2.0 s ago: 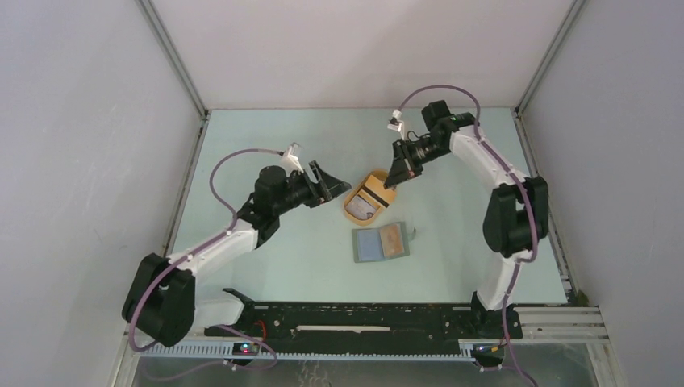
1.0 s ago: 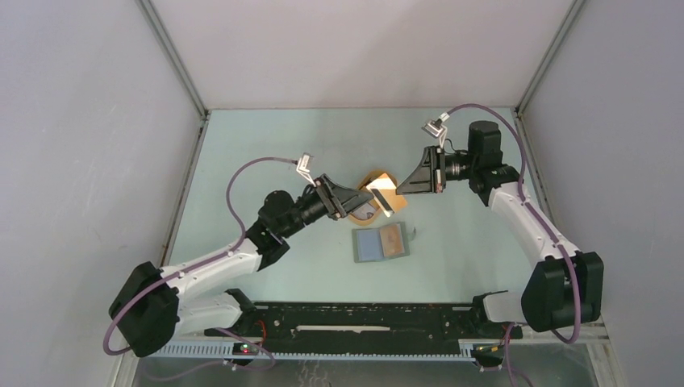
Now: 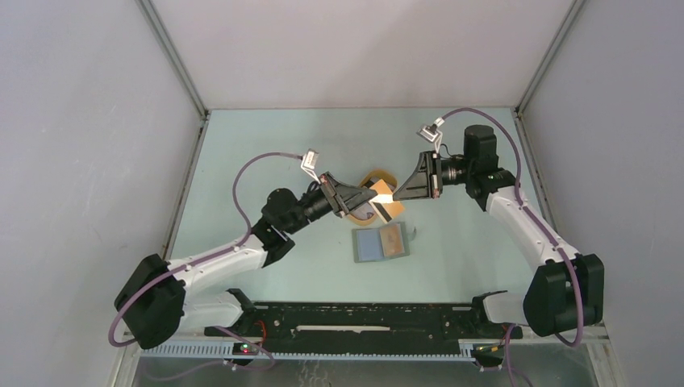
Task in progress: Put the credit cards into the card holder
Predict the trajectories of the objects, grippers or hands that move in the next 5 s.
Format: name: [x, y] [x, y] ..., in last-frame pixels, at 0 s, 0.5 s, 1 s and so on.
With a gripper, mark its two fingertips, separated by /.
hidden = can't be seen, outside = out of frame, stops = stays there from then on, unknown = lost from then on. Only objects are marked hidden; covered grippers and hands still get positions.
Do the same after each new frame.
orange card with black stripe: [386, 201] [380, 217] [373, 234] [367, 245] [361, 250] [359, 254] [359, 255] [359, 256] [360, 257] stops
open grey-green card holder: [381, 243] [381, 243] [381, 243] [379, 243] [371, 252] stops
robot's left gripper: [376, 192]/[376, 192] [364, 212]/[364, 212] [364, 229]/[364, 229] [360, 237]/[360, 237] [354, 241]/[354, 241] [350, 243]/[350, 243] [352, 247]/[352, 247] [353, 245]/[353, 245] [353, 247]/[353, 247] stops
robot's right gripper: [392, 197]/[392, 197] [403, 211]/[410, 201] [403, 237]/[416, 228] [398, 236]/[404, 234] [391, 244]/[392, 244] stops

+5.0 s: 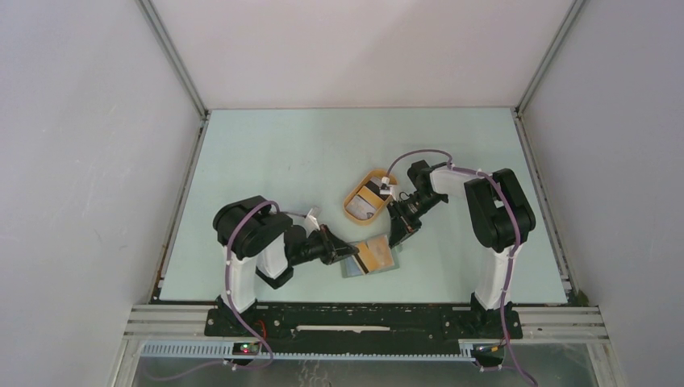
orange card with black stripe: [366, 258] [368, 258] [370, 258] [373, 258] [376, 258] [377, 258] [378, 258] stops
robot's right gripper: [390, 246]/[391, 246] [389, 247]/[391, 246] [389, 247]/[390, 246] [389, 247]/[390, 247] [389, 248]/[391, 248] [391, 246]/[392, 246] [390, 248]/[392, 247] [388, 245]/[394, 243] [390, 236]/[391, 234] [364, 266]/[364, 266] [360, 267]/[360, 267]

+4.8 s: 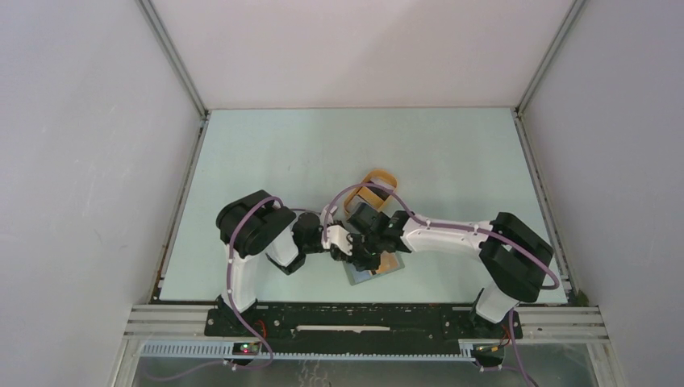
robot's left gripper: [369, 251]/[370, 250] [369, 251]/[370, 250] [370, 251]/[371, 249] [370, 251]/[372, 249] [367, 251]/[372, 246] [351, 239]/[360, 236] [298, 185]/[326, 187] [304, 189]/[329, 188] [324, 201]/[344, 198] [333, 207]/[349, 203] [340, 211]/[350, 209]
robot's right gripper: [358, 270]/[358, 270] [361, 263]/[361, 263] [367, 259]/[367, 259] [377, 254]/[377, 254] [390, 243]/[391, 239] [406, 215]/[410, 205] [381, 178]/[384, 170] [369, 183]/[376, 178] [368, 189]/[377, 184] [368, 193]/[377, 189] [365, 198]/[373, 195]

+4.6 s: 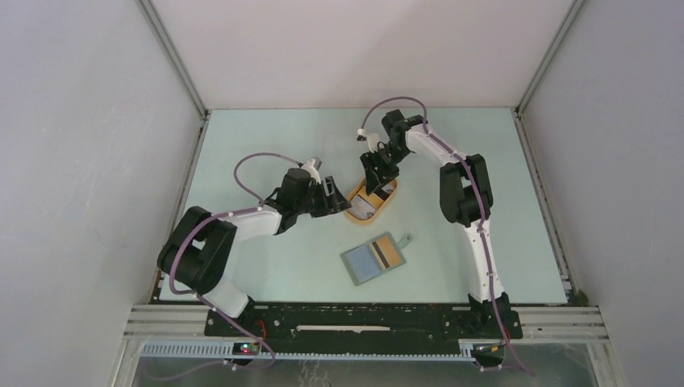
robot's right gripper: [368, 194]/[377, 190] [364, 199]/[372, 196] [360, 201]/[366, 200] [358, 202]/[365, 202] [354, 208]/[361, 208] [357, 206]/[363, 207] [361, 203]/[367, 203] [366, 196]/[371, 197] [369, 195]/[372, 196] [367, 195]/[375, 194] [359, 203]/[367, 202]

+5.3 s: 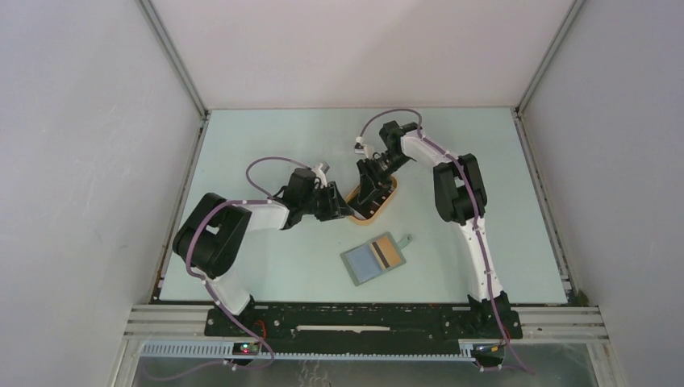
orange oval tray: [371, 199] [371, 200] [371, 203] [371, 203] [371, 204] [372, 205] [374, 209] [376, 214] stops
black card: [364, 204] [361, 207] [359, 210] [358, 211] [358, 211] [358, 212] [356, 215] stops
robot's right gripper: [359, 203]/[366, 203] [358, 200]/[364, 202] [356, 204]/[363, 206] [354, 205]/[362, 207] [352, 208]/[363, 207] [354, 210]/[365, 209] [353, 206]/[362, 210] [346, 212]/[354, 216] [350, 212]/[361, 213] [357, 209]/[365, 210] [353, 207]/[361, 210]

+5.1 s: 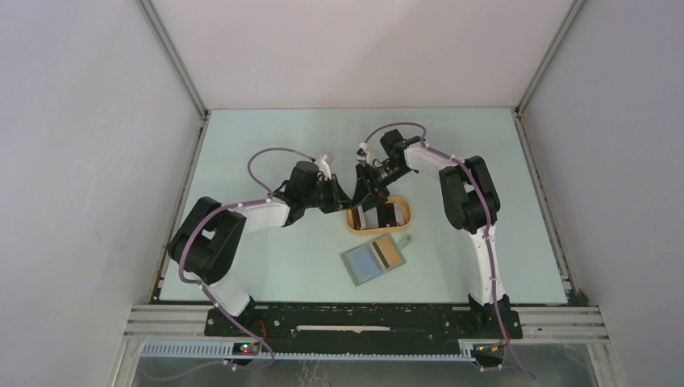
orange oval tray: [378, 216] [378, 216] [378, 213] [376, 214] [370, 203] stops
black card: [356, 218] [356, 218] [358, 215] [356, 216] [352, 204] stops
robot's left gripper: [355, 205]/[355, 205] [355, 207]/[355, 207] [353, 205]/[353, 205] [348, 205]/[350, 205] [342, 205]/[343, 204] stops
robot's right gripper: [352, 207]/[361, 210] [351, 208]/[360, 212] [354, 212]/[363, 215] [359, 219]/[361, 219] [354, 206]/[356, 206] [349, 207]/[355, 207] [355, 203]/[361, 205] [360, 201]/[365, 203] [365, 199]/[370, 201] stops

